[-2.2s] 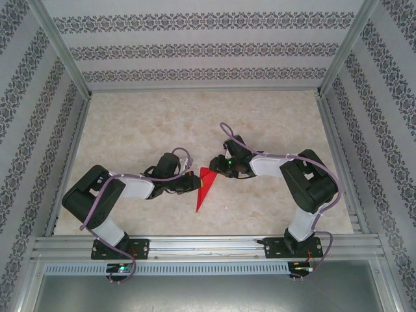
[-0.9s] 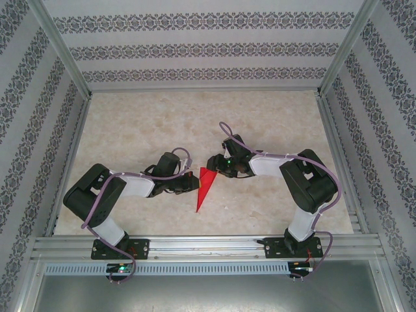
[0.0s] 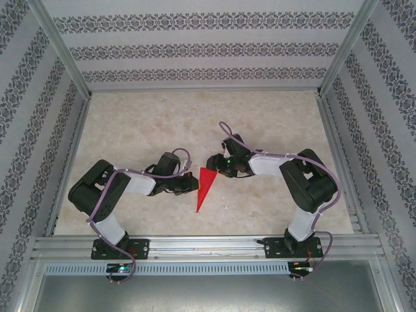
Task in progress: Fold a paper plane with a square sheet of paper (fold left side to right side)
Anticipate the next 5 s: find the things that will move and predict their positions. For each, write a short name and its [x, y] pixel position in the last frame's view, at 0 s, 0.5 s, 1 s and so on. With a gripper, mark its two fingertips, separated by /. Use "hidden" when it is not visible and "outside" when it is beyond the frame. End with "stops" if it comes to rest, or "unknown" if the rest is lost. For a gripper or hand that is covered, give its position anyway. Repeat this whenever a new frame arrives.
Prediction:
robot's left gripper: [200, 187]/[200, 187] [200, 187]/[200, 187] [200, 187]/[200, 187] [200, 187]/[200, 187] [200, 187]/[200, 187] [200, 187]/[200, 187] [200, 188]/[200, 188] [200, 187]/[200, 187] [195, 178]/[197, 177] [204, 184]/[204, 184] [206, 193]/[206, 193]
robot's right gripper: [208, 168]/[217, 172] [208, 168]/[217, 171] [209, 167]/[219, 171] [210, 168]/[214, 169] [208, 174]/[210, 175] [209, 175]/[211, 176] [209, 176]/[212, 177] stops

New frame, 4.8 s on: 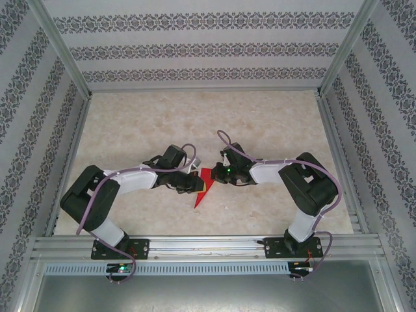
robot's left gripper: [205, 190]/[205, 190] [205, 197]/[205, 197] stops
robot's right gripper: [212, 177]/[212, 177] [212, 177]/[212, 177] [212, 177]/[212, 177] [213, 177]/[213, 177] [213, 177]/[213, 177] [206, 180]/[206, 180] [207, 182]/[207, 182] [211, 178]/[211, 178] [216, 172]/[216, 172] [226, 164]/[226, 164] [218, 172]/[218, 172]

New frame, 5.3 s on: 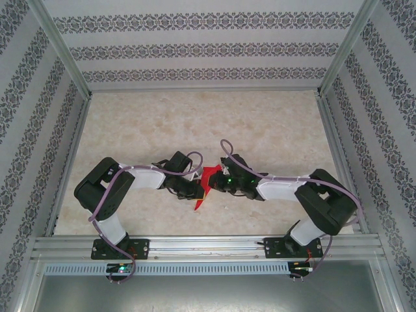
robot's left gripper: [204, 199]/[204, 199] [204, 199]/[204, 199] [204, 195]/[204, 195] [204, 196]/[205, 196] [201, 203]/[202, 203] [201, 205]/[201, 205] [200, 205]/[200, 205] [199, 207]/[199, 207] [199, 208]/[199, 208] [196, 212]/[196, 212] [191, 202]/[192, 202]

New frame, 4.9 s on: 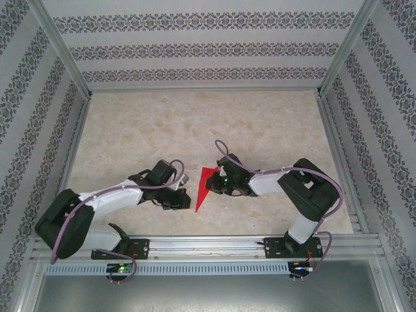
robot's left gripper: [191, 207]/[191, 207] [200, 200]/[200, 200] [205, 199]/[205, 199] [205, 200]/[205, 200] [203, 202]/[203, 202] [198, 210]/[198, 210] [195, 214]/[195, 214] [197, 205]/[197, 205] stops
robot's right gripper: [206, 188]/[206, 188] [206, 188]/[206, 188] [206, 188]/[206, 188] [206, 188]/[206, 188] [206, 188]/[206, 188] [206, 188]/[206, 188] [206, 188]/[206, 188] [206, 188]/[206, 188] [206, 187]/[206, 187] [210, 180]/[210, 180] [211, 178]/[211, 178]

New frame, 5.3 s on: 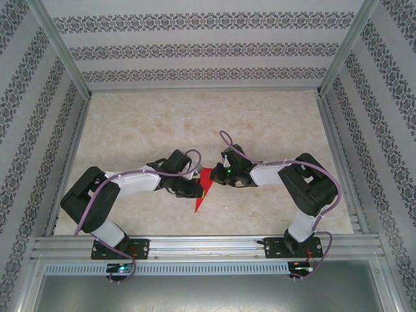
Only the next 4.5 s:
robot's left gripper: [203, 196]/[203, 196] [206, 195]/[206, 195] [207, 196]/[207, 196] [202, 202]/[202, 202] [197, 209]/[197, 209] [192, 214]/[192, 214] [187, 191]/[189, 192] [159, 169]/[175, 175] [141, 166]/[163, 171] [141, 166]/[163, 171]
robot's right gripper: [211, 179]/[211, 179] [210, 179]/[210, 179] [210, 179]/[210, 179] [210, 179]/[210, 179] [211, 179]/[211, 179] [211, 178]/[211, 179] [212, 167]/[219, 169] [207, 171]/[222, 175] [198, 172]/[211, 174] [200, 177]/[212, 178]

